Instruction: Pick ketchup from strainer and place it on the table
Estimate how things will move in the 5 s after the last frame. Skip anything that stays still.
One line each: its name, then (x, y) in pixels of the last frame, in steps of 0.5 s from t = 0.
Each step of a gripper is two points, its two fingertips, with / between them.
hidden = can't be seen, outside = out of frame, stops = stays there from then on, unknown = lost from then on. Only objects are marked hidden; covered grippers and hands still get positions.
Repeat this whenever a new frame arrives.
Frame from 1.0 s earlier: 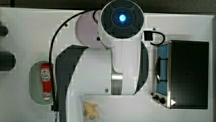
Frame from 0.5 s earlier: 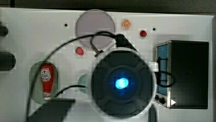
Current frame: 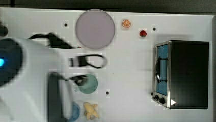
red ketchup bottle: hidden (47, 81) (47, 81) (47, 81) (47, 81) hidden hidden (44, 80) (44, 70) (78, 56) hidden
gripper: (78, 76)/(59, 64) (47, 84)/(28, 78) (38, 86)/(19, 83) (46, 83)/(29, 83) (50, 84)/(34, 83) (54, 78)/(40, 76) (52, 76)/(42, 75) (48, 79)/(38, 77) (32, 69)/(20, 66) (73, 50)/(60, 46) (128, 50)/(117, 45)

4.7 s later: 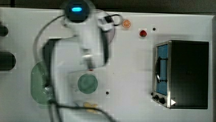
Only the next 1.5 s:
gripper: (101, 45)/(89, 42) (136, 52)/(126, 47) (125, 64)/(115, 60) (117, 68)/(108, 65)

